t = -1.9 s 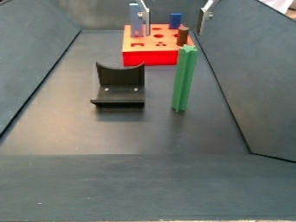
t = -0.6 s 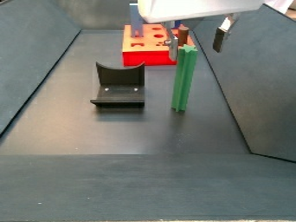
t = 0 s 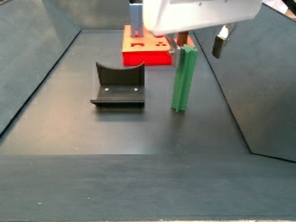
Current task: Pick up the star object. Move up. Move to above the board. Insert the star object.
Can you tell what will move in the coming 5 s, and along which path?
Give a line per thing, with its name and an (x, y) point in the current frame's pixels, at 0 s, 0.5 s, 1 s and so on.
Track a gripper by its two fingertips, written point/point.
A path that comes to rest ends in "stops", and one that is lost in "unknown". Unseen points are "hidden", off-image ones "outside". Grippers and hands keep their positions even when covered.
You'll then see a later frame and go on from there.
green star peg: (184, 78) (184, 78) (188, 76) (191, 74) (190, 72) (190, 69) (200, 43) (208, 21) (207, 10) hidden hidden
gripper: (179, 66)/(213, 57) (181, 70)/(213, 60) (190, 69)/(203, 65) (189, 69)/(203, 65) (190, 69)/(204, 65) (189, 62)/(203, 58) (197, 36)/(213, 33) outside outside outside outside

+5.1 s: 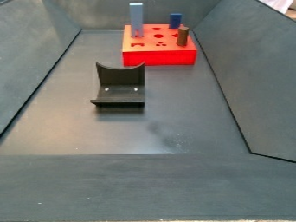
green star peg: hidden hidden hidden hidden (172, 2) (173, 3) (174, 4) (174, 6) (175, 7) (175, 10) (176, 13)

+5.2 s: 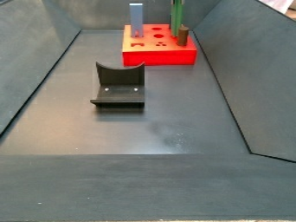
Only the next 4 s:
green star peg: (177, 15) (178, 15) (179, 15) (179, 15) (179, 15) (180, 15) (181, 16) (177, 21) (179, 24)
gripper: (172, 2)/(183, 3) (173, 2)/(184, 3) (173, 2)/(185, 3) (173, 2)/(185, 3) (173, 3)/(185, 4) (175, 4)/(186, 4) (176, 3)/(187, 4) (171, 15)/(182, 16) (173, 20)/(184, 22)

